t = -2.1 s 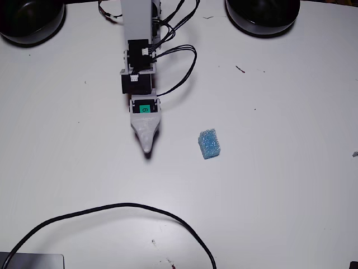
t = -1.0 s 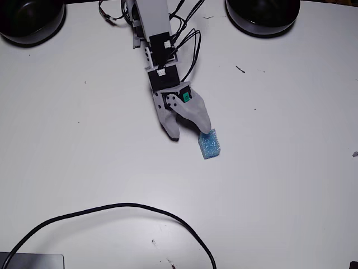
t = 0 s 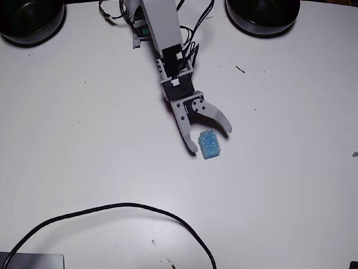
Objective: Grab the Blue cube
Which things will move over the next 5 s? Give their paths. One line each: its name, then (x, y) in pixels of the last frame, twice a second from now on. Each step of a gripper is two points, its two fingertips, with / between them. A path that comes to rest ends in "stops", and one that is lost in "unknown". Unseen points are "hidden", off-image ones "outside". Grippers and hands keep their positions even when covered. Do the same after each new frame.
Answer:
blue foam cube: (209, 144) (209, 144) (209, 144) (211, 140) (213, 135) (221, 121) (251, 72) hidden hidden hidden hidden
grey robot gripper: (196, 151)/(230, 131) (198, 151)/(230, 131) (199, 151)/(230, 132) (202, 147)/(229, 130) (205, 141)/(227, 128) (214, 126)/(231, 116) (246, 78)/(258, 64) outside outside outside outside

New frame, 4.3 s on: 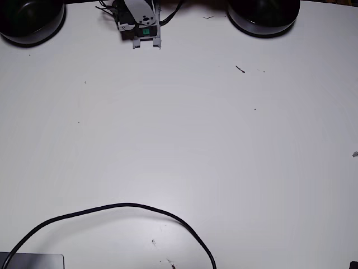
grey robot gripper: outside outside outside (276, 25)/(291, 0) (251, 72)/(278, 44) (178, 121)/(197, 120) (150, 131)/(156, 132) (132, 137)/(132, 139) (127, 139)/(126, 140) (134, 138)/(133, 140) (146, 138)/(146, 140)

